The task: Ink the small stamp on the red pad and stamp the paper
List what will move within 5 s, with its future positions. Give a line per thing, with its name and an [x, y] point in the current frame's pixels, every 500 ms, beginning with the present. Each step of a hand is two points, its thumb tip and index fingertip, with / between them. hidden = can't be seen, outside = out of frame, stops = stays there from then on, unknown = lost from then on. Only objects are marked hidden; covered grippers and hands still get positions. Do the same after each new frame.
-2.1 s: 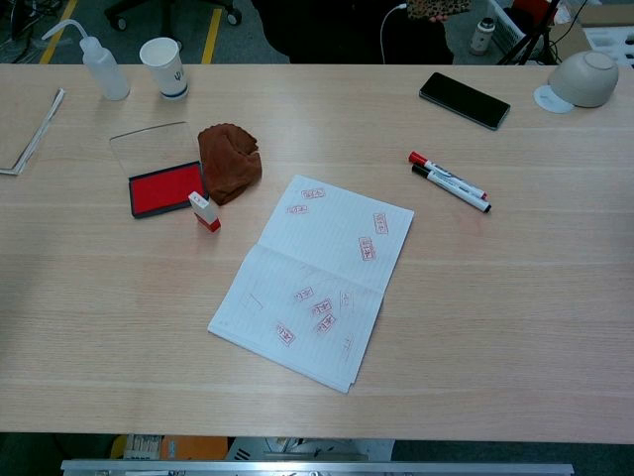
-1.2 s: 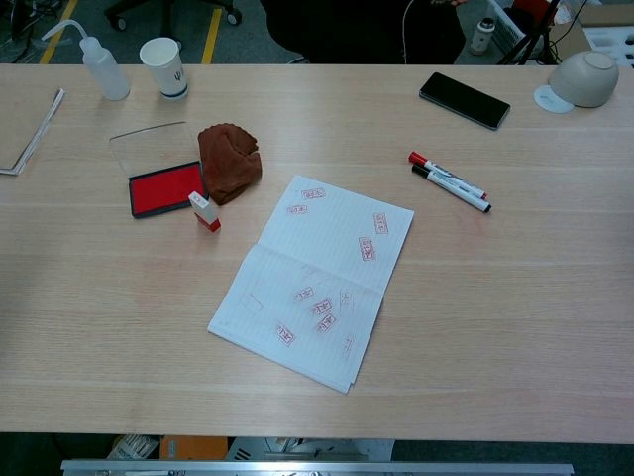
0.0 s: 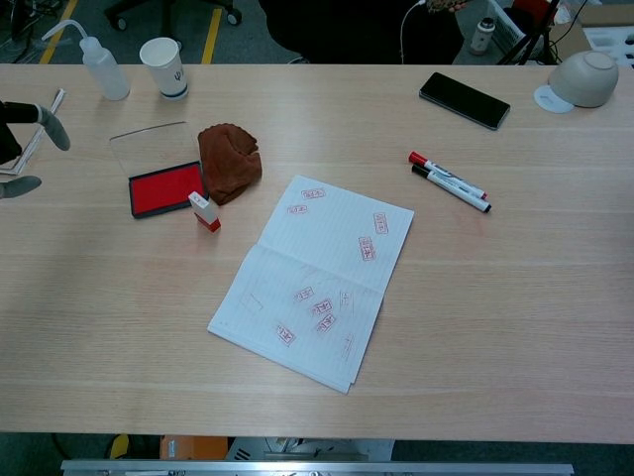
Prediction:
silver robot hand: [39, 180]/[66, 148] [94, 183]/[120, 159] [142, 188]/[169, 169] [166, 200]/[193, 182] [178, 206]/[203, 190] [184, 212]/[207, 197] [185, 216]/[206, 202] [186, 218]/[206, 205] [188, 218]/[207, 208] [190, 217]/[205, 210] [185, 210]/[198, 205]

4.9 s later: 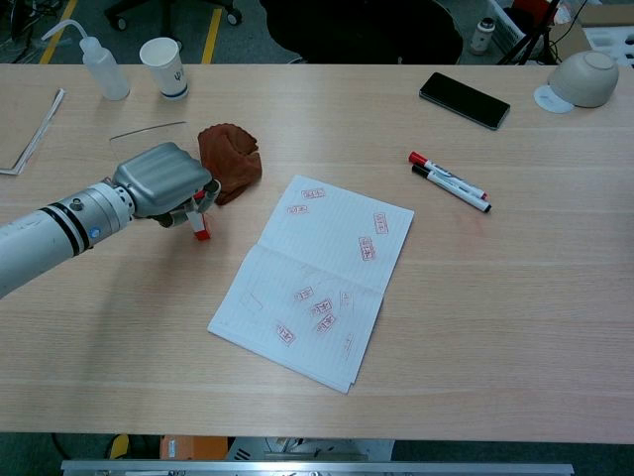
small white and red stamp: [196, 219] [182, 191] [158, 176] [160, 179] [163, 180] [166, 180] [184, 192] [215, 230] [236, 263] [247, 281] [251, 288]
silver robot hand: [188, 215]/[201, 210] [173, 187]/[185, 182] [151, 173]/[162, 167] [152, 177]/[164, 172] [157, 178]/[168, 174] [159, 178]/[172, 173] [174, 190]/[189, 185] [203, 227]/[220, 221] [224, 260]/[242, 255] [236, 279]/[254, 273] [241, 285]/[259, 279]

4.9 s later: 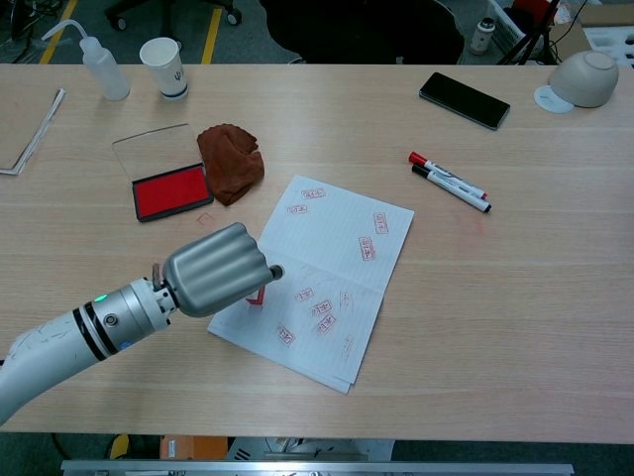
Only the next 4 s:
small white and red stamp: [251, 288] [252, 288] [245, 269] [228, 242] [198, 226] [189, 227] stops
silver robot hand: [241, 285]/[259, 280] [243, 285]/[260, 279] [233, 266]/[251, 260] [215, 240]/[233, 232] [186, 224]/[201, 218] [180, 225]/[194, 219] [180, 225]/[204, 209] [139, 194]/[170, 166] [33, 171]/[53, 139]

